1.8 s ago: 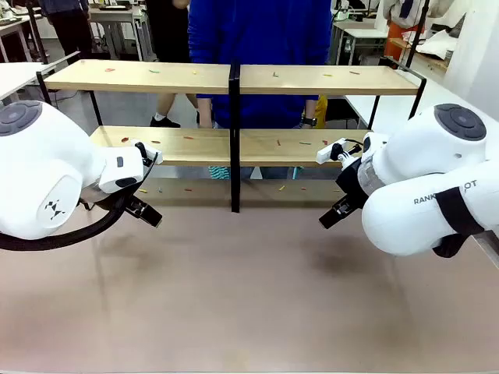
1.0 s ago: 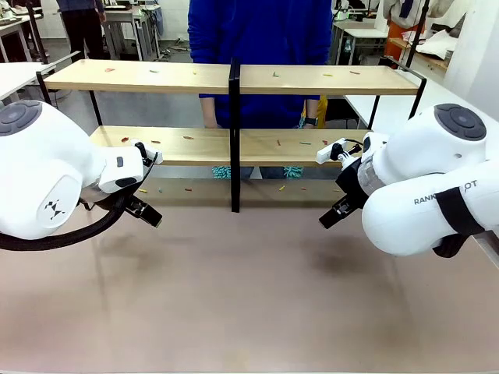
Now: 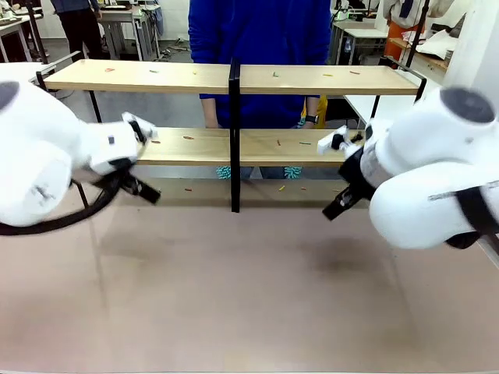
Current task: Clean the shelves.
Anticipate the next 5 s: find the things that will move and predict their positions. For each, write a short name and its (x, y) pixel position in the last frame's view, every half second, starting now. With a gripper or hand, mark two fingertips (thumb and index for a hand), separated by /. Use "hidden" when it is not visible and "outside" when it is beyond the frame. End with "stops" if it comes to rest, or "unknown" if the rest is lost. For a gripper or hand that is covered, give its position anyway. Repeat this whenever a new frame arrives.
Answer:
turquoise microfiber duster: (293, 157) (291, 157) (281, 156) (276, 89) (270, 23) (270, 2) (279, 1) (288, 2) (298, 3) (308, 10) (306, 21)
hand on the right: (298, 139)/(301, 148) (296, 138)/(299, 148) (291, 128)/(291, 139) (274, 70)/(271, 77) (257, 12)/(251, 15) outside (289, 1)/(295, 1) (285, 2)/(288, 7) (281, 5)/(280, 15) (278, 15)/(279, 26) (277, 24)/(280, 34)
robot's left gripper: (154, 223)/(128, 207) (83, 129)/(52, 103) (66, 129)/(35, 101) (73, 97)/(38, 84) (79, 80)/(42, 79) (77, 78)/(37, 74) (80, 81)/(39, 77) stops
robot's right gripper: (349, 210)/(323, 229) (401, 128)/(354, 145) (411, 129)/(362, 144) (412, 135)/(364, 146) (409, 137)/(361, 149) (408, 139)/(360, 150) (404, 140)/(357, 151) (389, 135)/(333, 139) (398, 114)/(339, 118) (400, 83)/(346, 93) (401, 84)/(348, 91)

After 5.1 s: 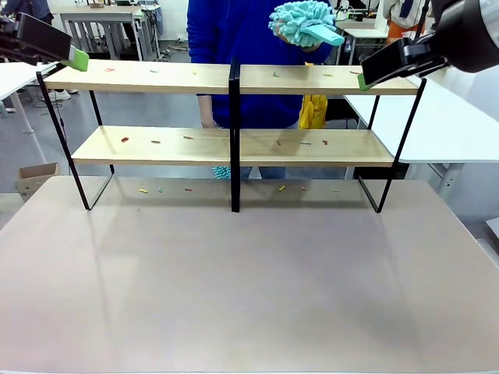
hand on the left: (215, 139)/(211, 147) (215, 139)/(211, 147) (215, 139)/(211, 147) (215, 139)/(212, 147) (216, 139)/(212, 147) (216, 139)/(212, 147) (217, 140)/(213, 148) (219, 141)/(215, 149) (220, 148)/(216, 156) (221, 160)/(216, 167) (222, 171)/(216, 179)
hand on the right: (277, 26)/(280, 36) (276, 24)/(280, 35) (276, 23)/(280, 34) (276, 22)/(280, 33) (277, 22)/(281, 33) (278, 22)/(281, 33) (280, 22)/(283, 33) (277, 19)/(277, 27) (281, 49)/(280, 55) (292, 102)/(294, 108) (303, 154)/(307, 160)
robot's right gripper: (402, 83)/(350, 91) (402, 84)/(349, 92) (418, 69)/(384, 45) (375, 81)/(349, 47) (333, 67)/(325, 24) (326, 70)/(320, 30) (318, 60)/(315, 33) (316, 52)/(315, 45) (318, 47)/(318, 41) (473, 38)/(473, 29) outside

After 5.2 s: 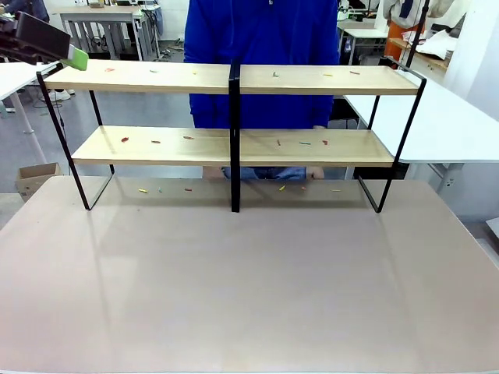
turquoise microfiber duster: hidden hidden hidden hidden (417, 189) (411, 165) (416, 168) (433, 196) (432, 198) (426, 191) (402, 132)
turquoise microfiber duster: hidden hidden (262, 141) (278, 121) (266, 101) (260, 110) (285, 114) (323, 116) (349, 119) (355, 126) (305, 142)
hand on the left: (222, 176)/(216, 183) (227, 165)/(222, 172) (248, 121)/(245, 131) (265, 106)/(262, 115) (264, 68)/(259, 76) (272, 66)/(265, 74) (289, 69)/(282, 77) (310, 71)/(305, 83) (327, 77)/(326, 101) (330, 91)/(331, 110) (291, 110)/(290, 125)
hand on the right: (307, 175)/(313, 182) (303, 170)/(308, 178) (284, 150)/(284, 165) (303, 128)/(301, 139) (324, 135)/(326, 145) (327, 134)/(330, 144) (329, 132)/(331, 142) (328, 135)/(330, 145) (326, 138)/(328, 148) (324, 142)/(325, 152) (321, 149)/(320, 159)
robot's right gripper: outside outside outside outside outside (460, 207)/(457, 205) outside outside outside outside outside

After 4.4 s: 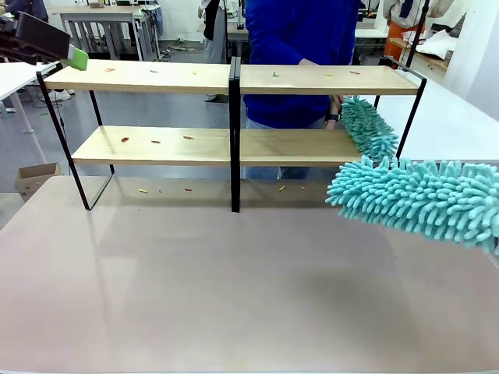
turquoise microfiber duster: (430, 203) (407, 144) (384, 85) (360, 39) (345, 43) (308, 60) (322, 69) (383, 63) (385, 55) (404, 38) (475, 8)
turquoise microfiber duster: (365, 123) (315, 139) (265, 155) (223, 169) hidden hidden (222, 161) (217, 116) (190, 107) (148, 121) (93, 155)
green scrap: (275, 75) (275, 75) (275, 75) (275, 75) (275, 75) hidden hidden hidden hidden hidden (384, 76)
yellow scrap: (327, 75) (327, 75) (327, 75) (327, 75) (327, 75) hidden hidden hidden hidden hidden (385, 71)
red scrap: (355, 72) hidden hidden hidden hidden hidden hidden hidden hidden hidden (392, 74)
red scrap: (125, 139) (125, 139) (125, 139) (125, 139) (125, 139) (125, 139) (125, 139) (125, 139) (125, 139) (112, 165) (79, 229)
reddish-brown scrap: (156, 142) (156, 142) (156, 142) (156, 142) (156, 142) (156, 142) (156, 142) (156, 142) (156, 142) (137, 162) (90, 211)
red scrap: (188, 138) (188, 138) (188, 138) (188, 138) (188, 138) (188, 138) (188, 138) (188, 138) (168, 138) (134, 163) (85, 227)
hand on the left: (338, 87)/(339, 108) (299, 106)/(298, 122) (260, 125)/(257, 137) (225, 143)/(220, 151) (221, 170)/(217, 179) (220, 169)/(216, 177) (219, 140)/(215, 148) (207, 75)/(199, 83) (191, 61)/(181, 67) (164, 75)/(152, 79) (120, 111)/(109, 111)
hand on the right: (324, 140)/(326, 150) (322, 148)/(321, 158) (319, 155)/(316, 165) (310, 164)/(305, 174) (308, 171)/(311, 179) (309, 172)/(313, 179) (309, 160)/(304, 171) (313, 147)/(311, 159) (310, 144)/(309, 156) (305, 144)/(305, 155) (303, 143)/(303, 154)
robot's right gripper: outside outside outside (422, 87)/(421, 82) (384, 83)/(382, 80) (328, 100)/(325, 97) (338, 110)/(334, 107) (391, 96)/(386, 94) (396, 92)/(390, 90) (374, 91)/(369, 89) outside

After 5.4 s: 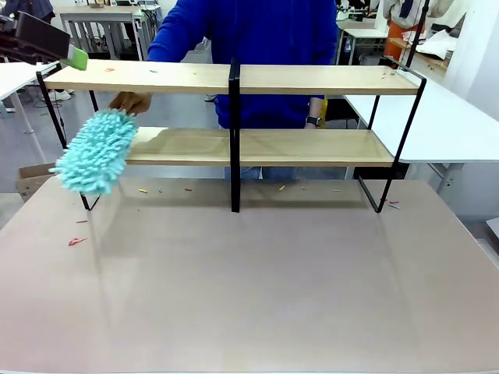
turquoise microfiber duster: hidden hidden (464, 6) (409, 39) (407, 64) (447, 46) (455, 44) (454, 49) (453, 53) (452, 57) (451, 62)
turquoise microfiber duster: (98, 146) (172, 111) (233, 162) (223, 167) hidden (221, 173) (231, 169) (244, 165) (257, 160) (270, 155) (283, 151)
hand on the left: (123, 110)/(111, 108) (182, 76)/(173, 79) (225, 129)/(220, 138) (220, 151)/(217, 165) (218, 169)/(213, 178) (217, 167)/(213, 176) (225, 159)/(222, 169) (235, 150)/(232, 162) (246, 142)/(242, 154) (256, 133)/(253, 147) (266, 125)/(263, 139)
hand on the right: (304, 142)/(304, 153) (310, 144)/(310, 156) (312, 147)/(310, 159) (306, 160)/(301, 170) (305, 170)/(308, 178) (311, 165)/(310, 174) (314, 161)/(311, 171) (316, 158)/(314, 168) (318, 155)/(316, 165) (319, 152)/(318, 162) (321, 149)/(321, 160)
robot's right gripper: outside outside outside (444, 75)/(441, 72) (428, 99)/(423, 97) (478, 83)/(471, 82) (458, 87)/(452, 86) outside outside stops

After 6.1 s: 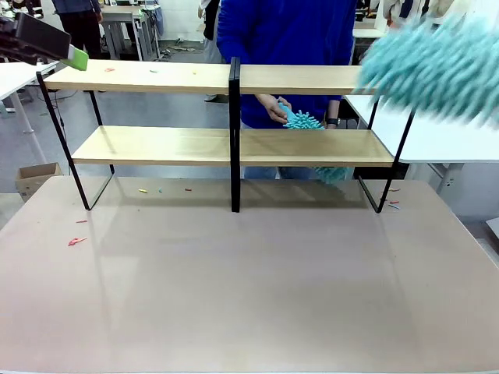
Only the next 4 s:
turquoise microfiber duster: (448, 72) (378, 268) (344, 263) (271, 224) (257, 221) (230, 207) (218, 210) (208, 208) (203, 205)
turquoise microfiber duster: (312, 140) (270, 162) (223, 170) hidden hidden (228, 12) (201, 29) (162, 33) (98, 43)
hand on the left: (289, 107)/(285, 122) (246, 137)/(242, 147) (222, 159)/(218, 172) (215, 171)/(211, 178) (206, 126)/(202, 135) (192, 25)/(184, 33) (185, 4)/(175, 14) (159, 3)/(146, 7) (87, 6)/(73, 8)
hand on the right: (325, 143)/(326, 153) (322, 150)/(321, 161) (312, 165)/(309, 175) (307, 173)/(312, 180) outside outside (320, 146)/(320, 157) (315, 151)/(313, 161) (312, 158)/(308, 168)
robot's right gripper: outside outside (439, 288)/(437, 291) (307, 252)/(302, 255) (301, 247)/(297, 250) (252, 237)/(247, 238) (241, 248)/(236, 250) (225, 242)/(220, 243) (218, 237)/(213, 238)

